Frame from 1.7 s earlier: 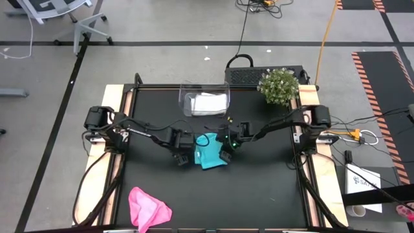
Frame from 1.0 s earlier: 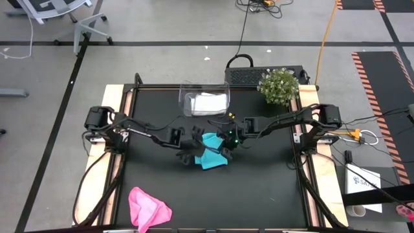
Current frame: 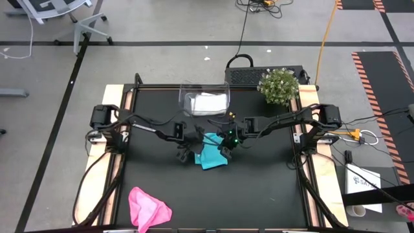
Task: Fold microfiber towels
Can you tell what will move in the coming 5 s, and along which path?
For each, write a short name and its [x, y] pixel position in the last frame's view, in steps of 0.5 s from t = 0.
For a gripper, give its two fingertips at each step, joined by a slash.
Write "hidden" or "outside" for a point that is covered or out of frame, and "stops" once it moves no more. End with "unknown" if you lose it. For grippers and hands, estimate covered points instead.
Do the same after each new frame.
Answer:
turquoise microfiber towel: [211, 151] [211, 150] [210, 150] [210, 150] [210, 150] [210, 150] [210, 150] [210, 149] [210, 148] [208, 146] [206, 143]
robot's left gripper: [200, 146]/[197, 151] [199, 145]/[196, 150] [195, 140]/[193, 145] [191, 141]/[191, 146] [176, 134]/[178, 139] [161, 119]/[164, 125] stops
robot's right gripper: [218, 149]/[218, 149] [218, 149]/[218, 149] [218, 149]/[218, 149] [221, 160]/[221, 160] [214, 160]/[213, 156] [208, 168]/[207, 162] [208, 166]/[207, 160] [208, 168]/[207, 162] [208, 164]/[207, 161] [205, 153]/[205, 153] [204, 145]/[204, 144]

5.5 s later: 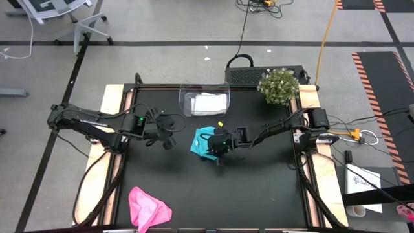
turquoise microfiber towel: [206, 143] [206, 143] [208, 144] [209, 144] [210, 144] [210, 144] [211, 144] [212, 145] [211, 148] [211, 156] [210, 164]
robot's left gripper: [172, 123]/[175, 129] [172, 123]/[175, 128] [188, 132]/[191, 137] [204, 142]/[206, 147] [201, 146]/[203, 151] [201, 146]/[203, 151] [201, 147]/[203, 152] [202, 148]/[204, 152] [202, 148]/[204, 152] [202, 147]/[204, 152] [200, 136]/[203, 141]
robot's right gripper: [207, 154]/[207, 153] [205, 155]/[205, 150] [215, 143]/[216, 137] [217, 144]/[218, 139] [219, 145]/[220, 140] [224, 147]/[225, 143] [214, 159]/[214, 158] [222, 166]/[222, 166] [219, 149]/[219, 149] [224, 140]/[224, 140] [225, 164]/[225, 164]

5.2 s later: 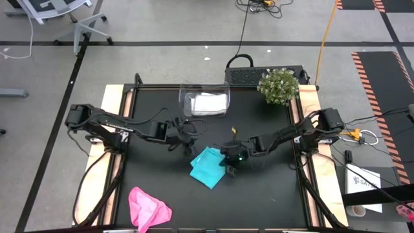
turquoise microfiber towel: [210, 168] [210, 168] [210, 162] [215, 152] [217, 150] [214, 149] [213, 148] [211, 151] [209, 155] stops
robot's left gripper: [195, 134]/[197, 140] [191, 137]/[193, 142] [191, 137]/[193, 142] [188, 136]/[192, 140] [186, 143]/[190, 145] [188, 144]/[192, 146] [188, 145]/[192, 148] [189, 144]/[192, 147] [187, 154]/[190, 157] [185, 153]/[190, 155] [190, 157]/[196, 160]
robot's right gripper: [220, 165]/[220, 165] [212, 156]/[212, 156] [210, 154]/[210, 154] [215, 139]/[215, 139] [216, 143]/[216, 143] [218, 144]/[218, 144] [219, 145]/[219, 145] [226, 153]/[226, 153] [221, 160]/[221, 160] [221, 153]/[221, 153] [224, 151]/[224, 151]

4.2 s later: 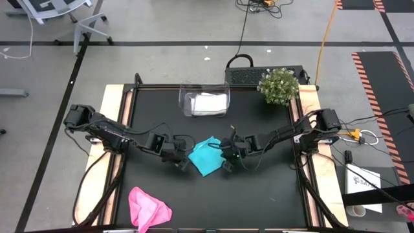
robot's left gripper: [182, 159]/[186, 162] [189, 155]/[193, 157] [191, 154]/[198, 159] [187, 154]/[194, 158] [189, 154]/[196, 158] [192, 155]/[199, 159] [198, 153]/[198, 154] stops
robot's right gripper: [221, 157]/[221, 157] [222, 152]/[222, 152] [224, 151]/[224, 151] [224, 150]/[224, 150] [224, 149]/[224, 149] [224, 149]/[224, 149] [223, 149]/[223, 149] [216, 148]/[217, 145] stops

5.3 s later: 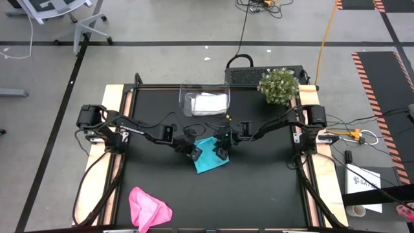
turquoise microfiber towel: [210, 154] [210, 153] [211, 153] [211, 152] [212, 151] [215, 148] [216, 146] [216, 146] [216, 147] [215, 147] [212, 146]
robot's left gripper: [197, 153]/[197, 153] [197, 153]/[198, 153] [197, 153]/[197, 153] [197, 153]/[197, 153] [197, 153]/[198, 153] [199, 144]/[200, 145] [199, 139]/[203, 143] [203, 137]/[207, 143] [205, 145]/[207, 151] stops
robot's right gripper: [213, 151]/[215, 146] [218, 150]/[219, 145] [219, 150]/[221, 145] [218, 147]/[220, 142] [214, 145]/[216, 140] [213, 143]/[215, 139] [216, 144]/[218, 140] [230, 148]/[233, 144] [233, 152]/[237, 148] [228, 151]/[231, 150] [227, 150]/[230, 148]

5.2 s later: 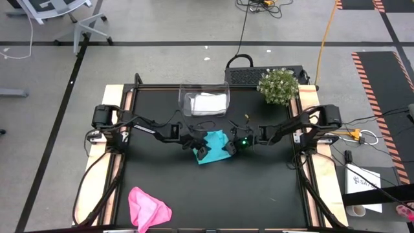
turquoise microfiber towel: [211, 146] [205, 148] [205, 148] [207, 147] [209, 141] [212, 141] [213, 140] [211, 140] [210, 138] [209, 113] [204, 91]
robot's left gripper: [208, 143]/[211, 150] [206, 143]/[209, 149] [205, 148]/[209, 153] [205, 153]/[207, 157] [192, 133]/[195, 139] [204, 145]/[206, 151] [202, 145]/[205, 151] [202, 144]/[205, 151] [195, 138]/[199, 144] [178, 119]/[183, 125] [174, 117]/[178, 124]
robot's right gripper: [222, 149]/[225, 148] [218, 150]/[220, 149] [219, 149]/[219, 149] [220, 144]/[220, 144] [221, 139]/[221, 139] [222, 141]/[223, 140] [221, 148]/[224, 146] [217, 147]/[218, 146] [216, 142]/[216, 142] [216, 106]/[216, 106] [203, 89]/[203, 89]

